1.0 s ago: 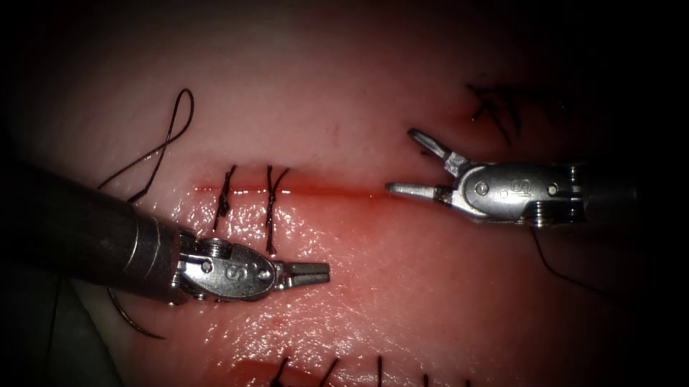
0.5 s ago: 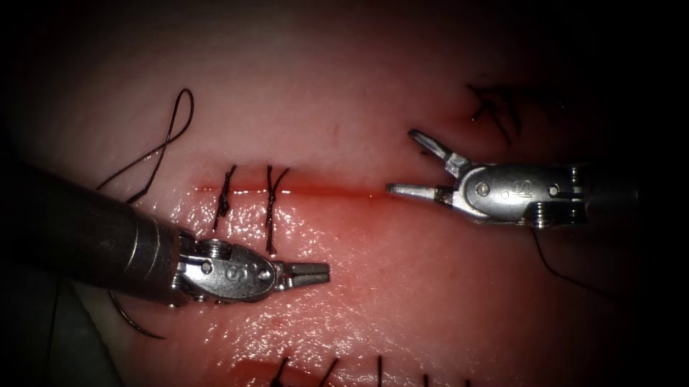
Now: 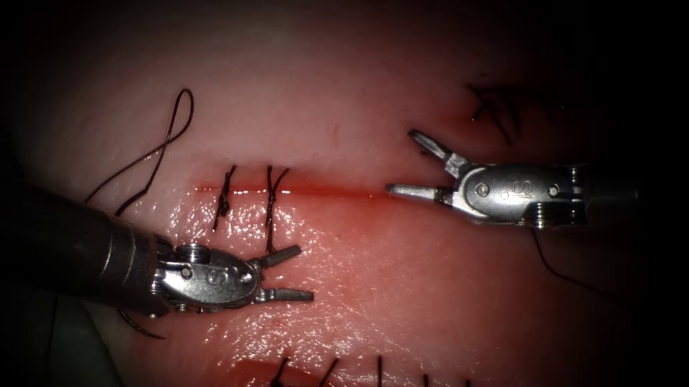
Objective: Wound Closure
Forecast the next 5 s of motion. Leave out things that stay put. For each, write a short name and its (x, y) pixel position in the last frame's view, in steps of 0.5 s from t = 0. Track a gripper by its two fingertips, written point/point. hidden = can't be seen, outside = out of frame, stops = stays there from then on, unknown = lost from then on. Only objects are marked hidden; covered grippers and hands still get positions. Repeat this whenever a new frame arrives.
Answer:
left gripper: (299, 249)/(313, 296) (289, 245)/(302, 283) (278, 240)/(290, 270) (275, 236)/(283, 256) (278, 231)/(278, 242) (273, 229)/(272, 238) (264, 230)/(263, 239) (260, 230)/(260, 240) (261, 231)/(261, 241) (263, 233)/(264, 243) (266, 234)/(267, 245)
right gripper: (411, 132)/(388, 189) (410, 134)/(386, 191) (409, 136)/(385, 193) (408, 138)/(384, 195) (407, 140)/(384, 198) (392, 148)/(373, 206) (368, 161)/(355, 218) (325, 174)/(318, 230) (287, 183)/(285, 236) (264, 184)/(264, 236) (241, 184)/(243, 236)

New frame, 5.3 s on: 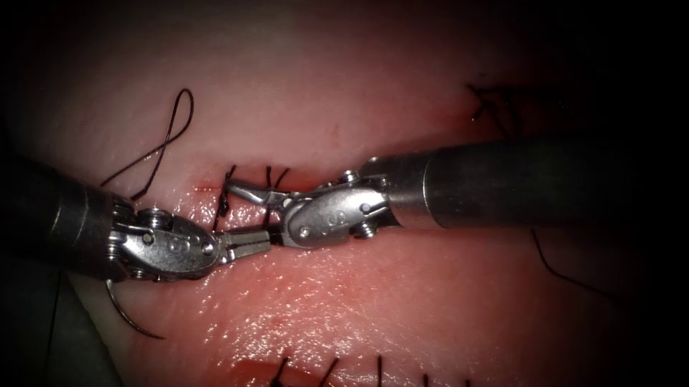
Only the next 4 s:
left gripper: (268, 235)/(269, 246) (259, 240)/(260, 251) (250, 245)/(252, 255) (259, 239)/(259, 261) (272, 230)/(270, 268) (285, 220)/(281, 274) (287, 218)/(282, 269) (287, 221)/(282, 262) (283, 239)/(282, 248)
right gripper: (227, 185)/(230, 236) (238, 187)/(238, 238) (249, 189)/(246, 240) (279, 186)/(275, 238) (315, 182)/(309, 235) (350, 178)/(343, 232) (347, 178)/(340, 232) (343, 179)/(336, 232) (338, 180)/(331, 233)

